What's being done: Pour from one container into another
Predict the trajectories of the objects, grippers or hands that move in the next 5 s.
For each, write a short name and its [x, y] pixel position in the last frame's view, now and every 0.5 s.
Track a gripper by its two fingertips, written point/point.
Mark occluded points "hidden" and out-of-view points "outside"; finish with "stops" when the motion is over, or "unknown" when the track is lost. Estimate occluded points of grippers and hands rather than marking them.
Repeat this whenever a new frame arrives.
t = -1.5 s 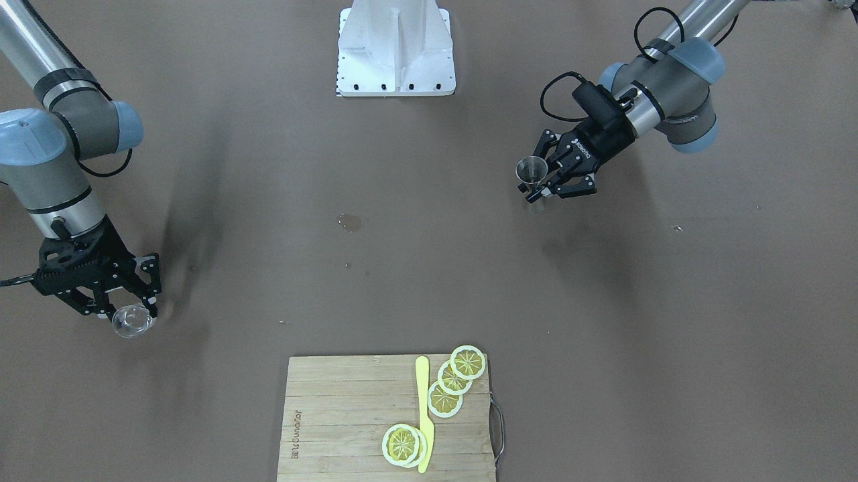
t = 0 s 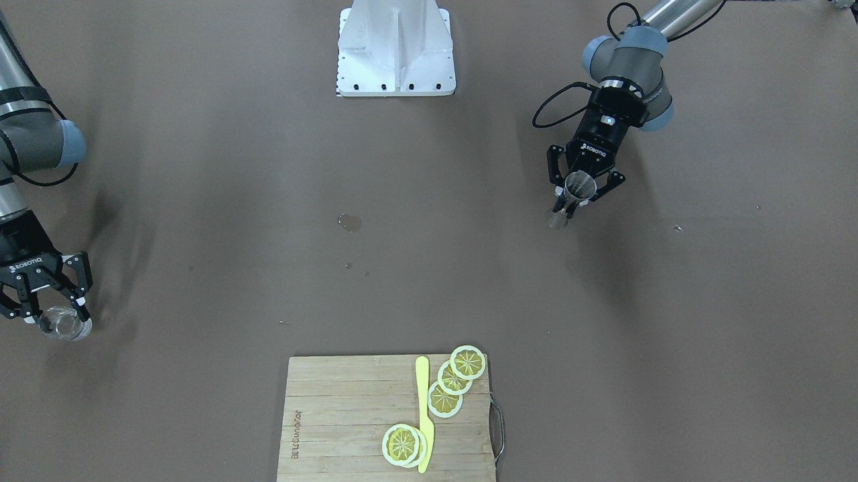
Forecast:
small clear glass cup: [66, 324] [81, 319] [97, 313] [109, 309] [118, 307] [127, 304] [131, 302] stops
steel jigger: [574, 197] [583, 193] [593, 189] [598, 190] [597, 195] [597, 200] [596, 202] [594, 204] [592, 206] stops
robot's left gripper: [567, 218]/[556, 213] [588, 211]/[576, 209] [594, 207]/[583, 205] [595, 208]/[585, 206] [596, 212]/[586, 211] [594, 217]/[584, 215] [594, 220]/[583, 218] stops
robot's right gripper: [85, 321]/[52, 334] [89, 315]/[58, 327] [113, 310]/[83, 322] [126, 308]/[97, 321] [137, 306]/[108, 319] [142, 303]/[115, 316] [147, 300]/[120, 313] [150, 289]/[100, 313] [151, 286]/[99, 311] [149, 294]/[98, 319] [158, 306]/[107, 332]

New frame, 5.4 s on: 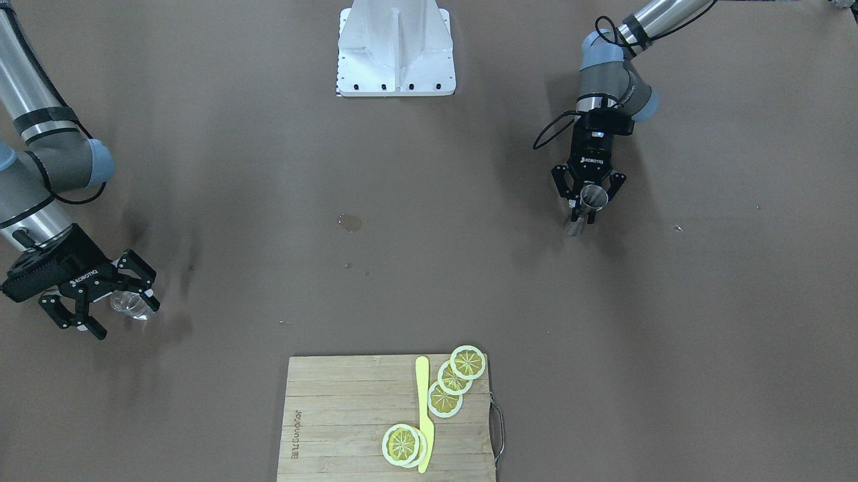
robot's left gripper: [588, 224]/[576, 223] [603, 221]/[562, 215] [607, 218]/[561, 212] [616, 204]/[570, 196] [627, 182]/[583, 173] [638, 152]/[593, 139] [629, 117]/[583, 96] [621, 110]/[572, 88] [583, 121]/[532, 98] [563, 142]/[507, 121] [558, 175]/[498, 153]
robot's right gripper: [157, 310]/[108, 336] [134, 324]/[82, 349] [42, 333]/outside outside outside outside outside outside outside outside outside

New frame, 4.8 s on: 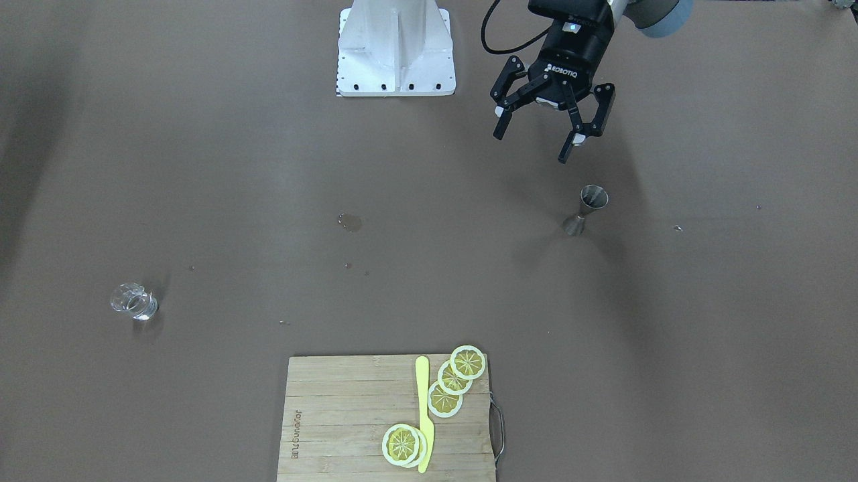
robot's left gripper: [559, 163]/[500, 141] [562, 202]/[502, 178] [627, 232]/[563, 205] [753, 266]/[683, 247] [851, 253]/[788, 236] outside/[839, 188] outside outside outside stops

